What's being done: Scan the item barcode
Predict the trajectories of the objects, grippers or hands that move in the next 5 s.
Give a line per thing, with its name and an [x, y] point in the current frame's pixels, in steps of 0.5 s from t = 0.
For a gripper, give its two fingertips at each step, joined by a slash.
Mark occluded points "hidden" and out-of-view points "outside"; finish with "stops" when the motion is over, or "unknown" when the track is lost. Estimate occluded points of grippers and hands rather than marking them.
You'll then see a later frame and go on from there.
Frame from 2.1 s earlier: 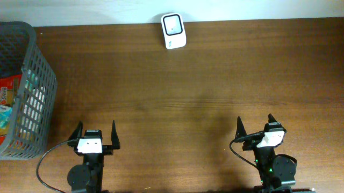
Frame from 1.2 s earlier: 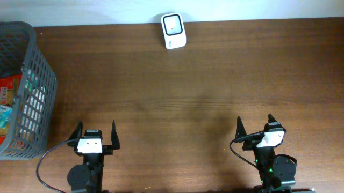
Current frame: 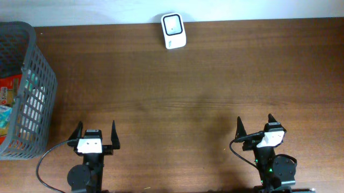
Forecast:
pale yellow snack bag: [3, 118] [3, 118] [3, 118] hidden hidden [3, 118] [3, 118] [2, 109] [7, 80] [52, 39] [145, 80]
left gripper: [81, 122]/[114, 121] [81, 103]/[114, 104] [82, 84]/[113, 87] [74, 64]/[97, 66] [67, 43]/[81, 45] outside outside outside [5, 62]/[10, 78] [47, 29]/[59, 54] [144, 61]/[143, 83]

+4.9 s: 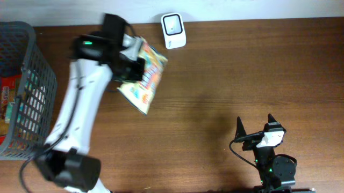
pale yellow snack bag: [142, 75] [157, 98] [182, 108] [182, 111] stops
small teal tissue pack: [15, 112] [15, 112] [15, 112] [15, 112] hidden [15, 112] [16, 112] [18, 112] [25, 114] [30, 115] [31, 114]
left gripper: [139, 56]/[139, 79] [168, 81]/[160, 99] [180, 94]/[193, 112] [180, 48]/[185, 67] [23, 8]/[40, 28] outside [3, 83]/[10, 92] [9, 88]/[18, 101] outside [20, 53]/[33, 69] [22, 68]/[32, 85]

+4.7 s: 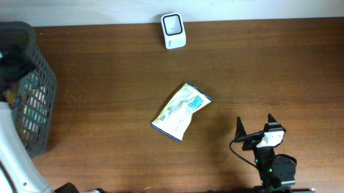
small teal tissue pack: [31, 114] [31, 114] [31, 114] [38, 106] [88, 83] [152, 107] stops
white tube with gold cap: [32, 113] [32, 113] [32, 113] [32, 113] [32, 113] [32, 113] [32, 113] [32, 113] [32, 113] [30, 112] [10, 102]
left gripper: [20, 53]/[33, 69] [23, 78]/[30, 97] [26, 100]/[28, 119] [33, 96]/[33, 113] [78, 73]/[77, 92] [145, 89]/[144, 105] [128, 54]/[132, 72] outside [16, 92]/[19, 111] [25, 98]/[26, 118] outside

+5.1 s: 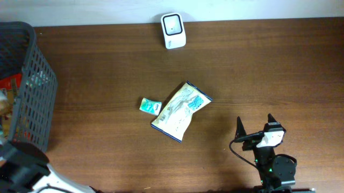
white tube with gold cap: [2, 96] [76, 97] [125, 104] [128, 114] stops
red spaghetti packet: [13, 113] [13, 113] [13, 113] [13, 113] hidden [13, 113] [10, 111] [6, 109] [1, 107] [80, 89] [109, 112]
left gripper: outside outside [126, 91]/[125, 108] [116, 69]/[118, 90] [73, 35]/[77, 62] [33, 68]/[36, 90] outside outside outside [75, 76]/[81, 95] [112, 100]/[113, 118]

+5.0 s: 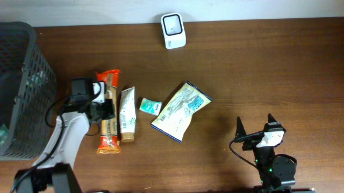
small teal tissue pack: [150, 106] [156, 107] [162, 107] stops
white tube with gold cap: [127, 115] [135, 114] [143, 114] stops
red spaghetti packet: [109, 112] [117, 113] [125, 115] stops
left gripper: [112, 100]/[113, 118] [95, 62]/[99, 85] [78, 25]/[84, 53] outside outside [4, 102]/[9, 119] [5, 105]/[8, 124] [6, 112]/[7, 131] [4, 118]/[5, 131] [4, 121]/[5, 131] outside

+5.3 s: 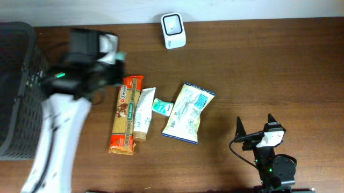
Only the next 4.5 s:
crinkled mint green pouch: [115, 62] [130, 69] [145, 76] [160, 83] stops
small teal tissue pack: [37, 79] [37, 79] [37, 79] [37, 79] [37, 79] [37, 79] [15, 66] [37, 67] [93, 78] [149, 89]
left gripper: [121, 62]/[121, 81] outside outside outside outside [37, 67]/[39, 87] [15, 56]/[16, 75] [40, 59]/[40, 77] [100, 73]/[99, 91] [160, 86]/[157, 105]

